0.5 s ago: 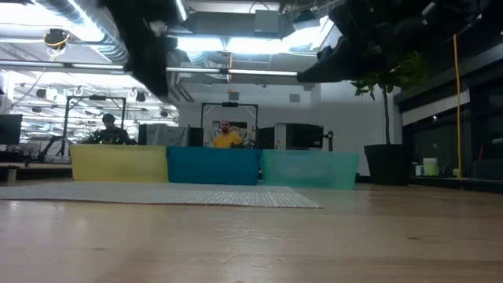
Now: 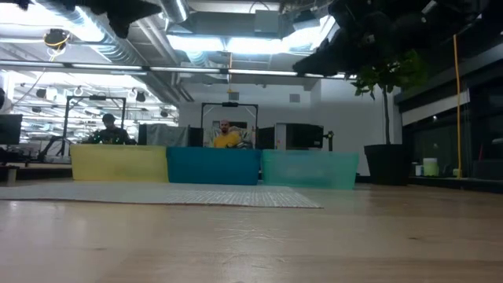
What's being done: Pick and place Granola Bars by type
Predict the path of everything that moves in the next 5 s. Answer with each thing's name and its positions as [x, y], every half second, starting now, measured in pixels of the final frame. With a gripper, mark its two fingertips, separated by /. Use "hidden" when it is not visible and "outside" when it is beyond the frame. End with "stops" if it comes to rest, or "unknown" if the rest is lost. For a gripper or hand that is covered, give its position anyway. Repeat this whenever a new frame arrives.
robot's left gripper: [162, 10]/outside [146, 31]/[136, 19] [130, 29]/[119, 18] [126, 84]/[116, 79] [120, 54]/[102, 46] [126, 60]/[111, 55] [131, 64]/[118, 58] stops
robot's right gripper: [296, 67]/[293, 69] [296, 68]/[293, 70] [298, 72]/[295, 74] [299, 69]/[296, 71] [301, 68]/[297, 70] [301, 68]/[298, 70] [298, 44]/[294, 46] [355, 39]/[350, 41] [430, 12]/[426, 13] [417, 55]/[416, 55] [407, 60]/[406, 60]

